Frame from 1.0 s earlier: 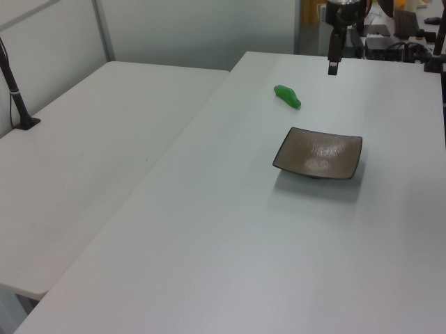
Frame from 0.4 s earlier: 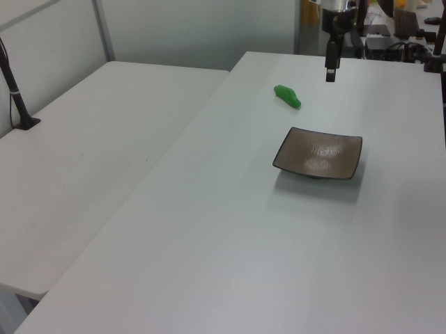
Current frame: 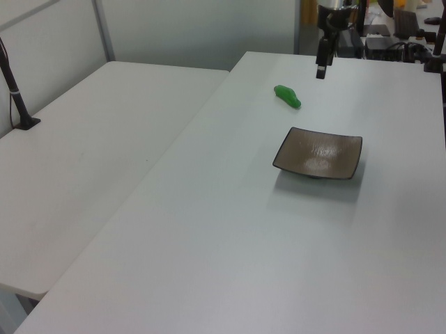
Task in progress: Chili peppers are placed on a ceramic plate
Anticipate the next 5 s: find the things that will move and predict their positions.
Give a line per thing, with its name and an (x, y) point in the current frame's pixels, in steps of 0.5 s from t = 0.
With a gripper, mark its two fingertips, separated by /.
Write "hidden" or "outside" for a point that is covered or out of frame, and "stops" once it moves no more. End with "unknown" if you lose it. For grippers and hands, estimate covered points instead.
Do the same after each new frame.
green chili pepper: (287, 96) (287, 96) (287, 96) (287, 96) (287, 96) (287, 96) (287, 96) (288, 96) (288, 94) (285, 87) (284, 79)
gripper: (327, 66)/(320, 79) (313, 63)/(303, 75) (309, 57)/(294, 67) (304, 63)/(284, 69) (299, 70)/(277, 72) (296, 81)/(275, 83) (298, 88)/(277, 91) (299, 94)/(280, 97) (292, 96)/(285, 98) (286, 89)/(279, 90) (286, 81)/(279, 83)

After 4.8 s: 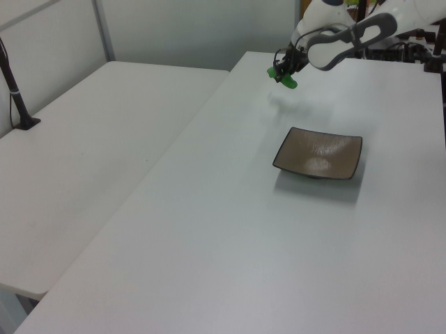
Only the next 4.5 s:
green chili pepper: (282, 77) (286, 82) (297, 86) (312, 101) (321, 134) (319, 159) stops
gripper: (285, 80)/(278, 81) (288, 86)/(281, 88) (299, 89)/(292, 92) (315, 103)/(308, 107) (321, 117)/(316, 122) (328, 111)/(314, 125) (332, 103)/(323, 119) (333, 75)/(326, 90) (330, 71)/(325, 86) (333, 65)/(328, 80)

